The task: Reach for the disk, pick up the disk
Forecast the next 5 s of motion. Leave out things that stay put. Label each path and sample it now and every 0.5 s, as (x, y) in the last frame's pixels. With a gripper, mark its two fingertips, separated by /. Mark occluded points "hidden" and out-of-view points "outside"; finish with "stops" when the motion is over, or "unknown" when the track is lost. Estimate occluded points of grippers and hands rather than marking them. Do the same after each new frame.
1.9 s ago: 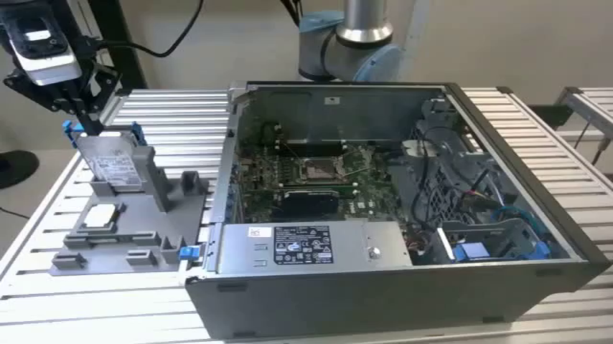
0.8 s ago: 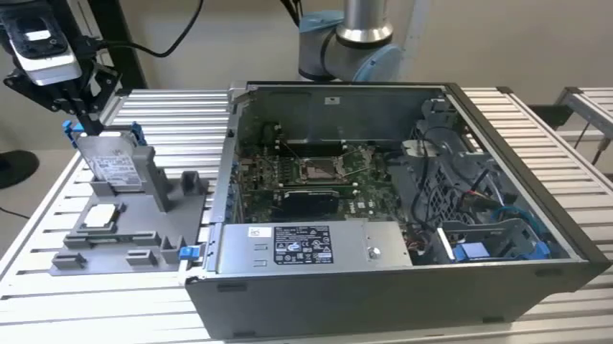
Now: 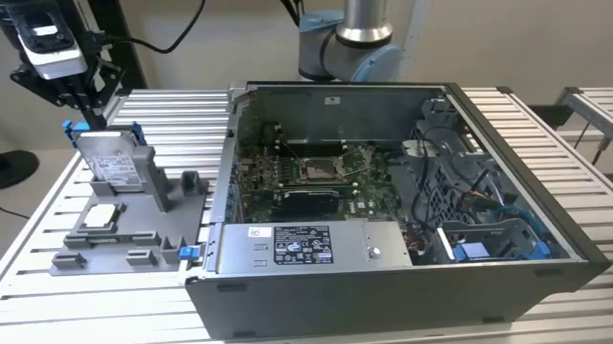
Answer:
black robot gripper: (96, 129)/(102, 127) (97, 122)/(103, 121) (93, 116)/(99, 114) (82, 114)/(88, 113) (72, 114)/(78, 112) stops

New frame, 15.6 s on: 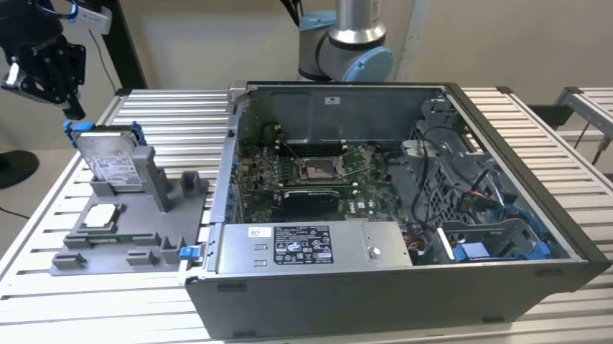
black robot gripper: (75, 118)/(79, 116) (74, 120)/(81, 114) (72, 122)/(83, 112) (71, 124)/(85, 110) (70, 126)/(88, 108) (72, 130)/(89, 111) (74, 134)/(90, 116) (76, 139)/(92, 120) (80, 143)/(94, 125) (82, 148)/(96, 129) (84, 152)/(99, 133)

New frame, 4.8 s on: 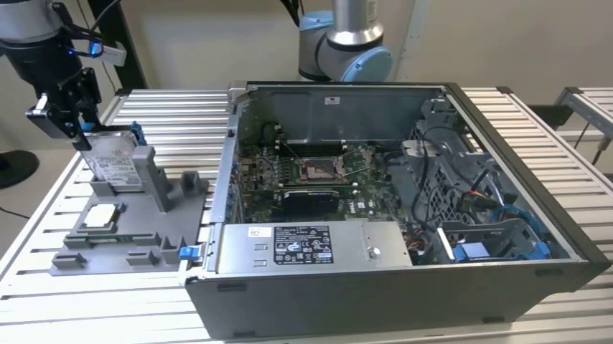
hard disk in blue caddy: (117, 159) (117, 159) (117, 159) (117, 159) (117, 159) (117, 159) (117, 159) (117, 158) (116, 158) (114, 152) (110, 142)
black robot gripper: (83, 150)/(98, 132) (86, 154)/(100, 135) (89, 158)/(103, 139) (91, 161)/(104, 142) (93, 164)/(106, 145) (94, 168)/(108, 148) (96, 167)/(107, 152) (98, 165)/(104, 155) (98, 165)/(104, 154) (94, 158)/(101, 148) (88, 148)/(95, 138)

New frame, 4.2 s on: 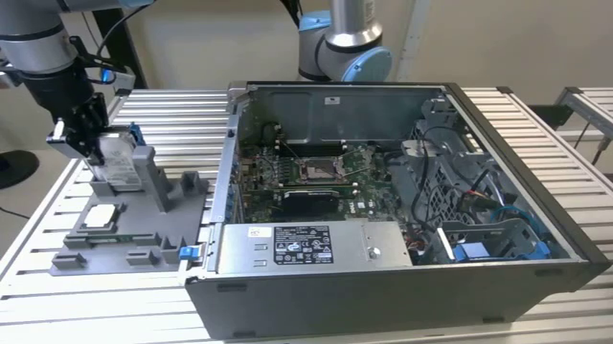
hard disk in blue caddy: (116, 158) (112, 148) (108, 138) (104, 128) (100, 118) (95, 106) (89, 93) (82, 79) (74, 64) (67, 50) (61, 39)
black robot gripper: (98, 164)/(104, 154) (92, 154)/(99, 144) (86, 144)/(93, 133) (79, 133)/(87, 123) (73, 123)/(82, 113) (66, 111)/(75, 101) (58, 98)/(67, 89) (49, 84)/(59, 75) (40, 68)/(50, 60) (31, 52)/(41, 44) (24, 41)/(34, 33)

